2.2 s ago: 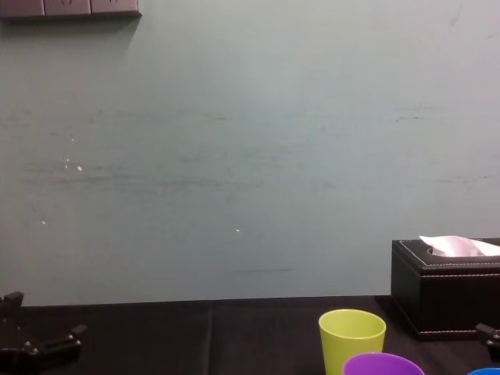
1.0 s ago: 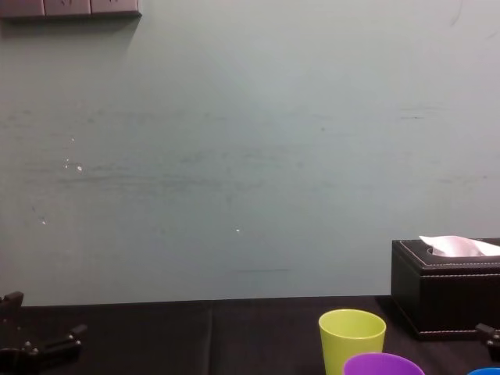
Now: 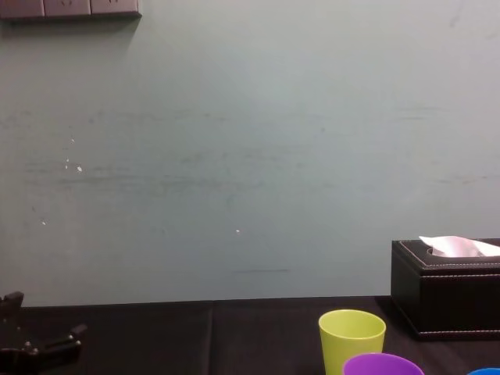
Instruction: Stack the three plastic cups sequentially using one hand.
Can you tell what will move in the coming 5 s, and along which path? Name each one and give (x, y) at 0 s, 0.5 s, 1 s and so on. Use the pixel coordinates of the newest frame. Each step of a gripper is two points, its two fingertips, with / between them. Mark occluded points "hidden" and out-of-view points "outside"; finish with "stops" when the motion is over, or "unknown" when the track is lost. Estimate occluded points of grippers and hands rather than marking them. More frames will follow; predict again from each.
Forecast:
blue plastic cup: (486, 373) (486, 373) (486, 373) (486, 373) (486, 373) (483, 371) (482, 371) (480, 370) (457, 324) (434, 277) (402, 263)
right gripper: outside outside outside outside outside outside outside outside outside (385, 231)/(437, 223) (365, 239)/(413, 227)

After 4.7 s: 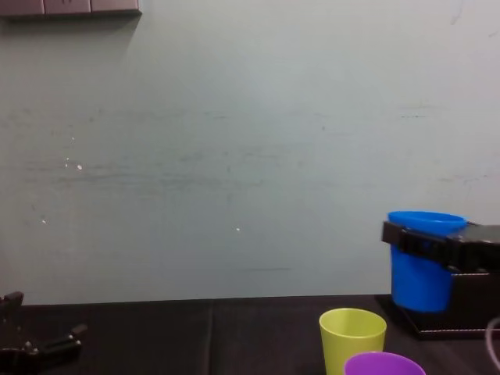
blue plastic cup: (424, 259) (388, 266) (364, 274) (354, 281) (350, 291) (348, 304) (348, 312) (348, 318) (349, 335) (350, 340) (351, 341)
right gripper: (385, 231)/(437, 223) (351, 244)/(398, 229) (329, 254)/(373, 236) (319, 261)/(363, 242) (315, 271)/(358, 253) (312, 284)/(355, 266) (312, 293)/(354, 274) (312, 299)/(354, 280) (310, 303)/(352, 282) (315, 292)/(357, 271) (337, 285)/(381, 262)

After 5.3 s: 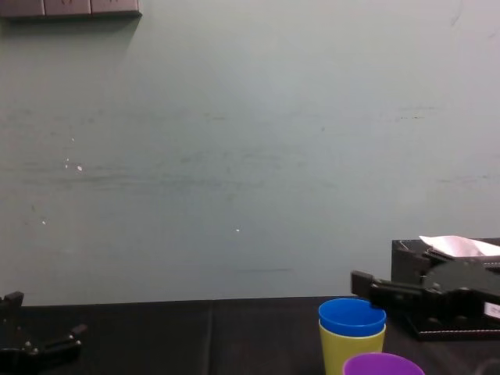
purple plastic cup: (382, 366) (382, 366) (382, 366) (382, 366) (382, 366) (381, 365) (380, 365) (380, 364) (381, 363) (383, 358) (385, 318)
right gripper: (354, 282)/(398, 257) outside outside outside (367, 373)/(427, 368) (356, 373)/(415, 364) (349, 373)/(403, 359) (346, 373)/(393, 356) (346, 373)/(389, 352) (347, 373)/(391, 346) (349, 318)/(397, 289)

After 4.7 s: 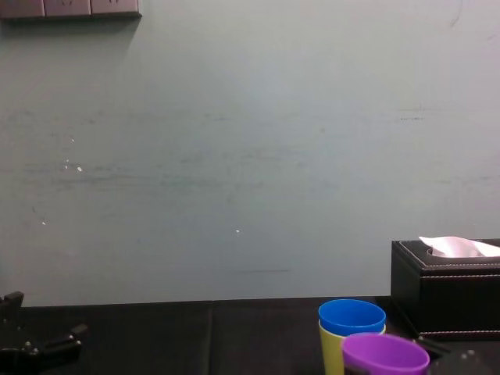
purple plastic cup: (384, 356) (386, 293) (373, 247) (359, 251) (354, 272) (350, 294) (350, 308) (352, 316) (352, 327) (352, 332) (352, 332)
right gripper: (348, 373)/(392, 343) (350, 280)/(399, 253) (339, 229)/(383, 206) (327, 233)/(369, 212) (323, 255)/(365, 233) (319, 277)/(361, 253) (320, 291)/(361, 267) (320, 301)/(362, 276) (319, 302)/(360, 275) (351, 279)/(398, 253) (386, 273)/(439, 249)

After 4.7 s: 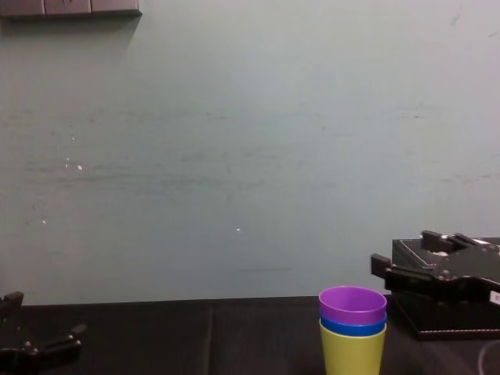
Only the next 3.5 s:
right gripper: (373, 264)/(423, 239) (395, 279)/(449, 256) (416, 293)/(474, 272) (437, 308)/(498, 289) stops

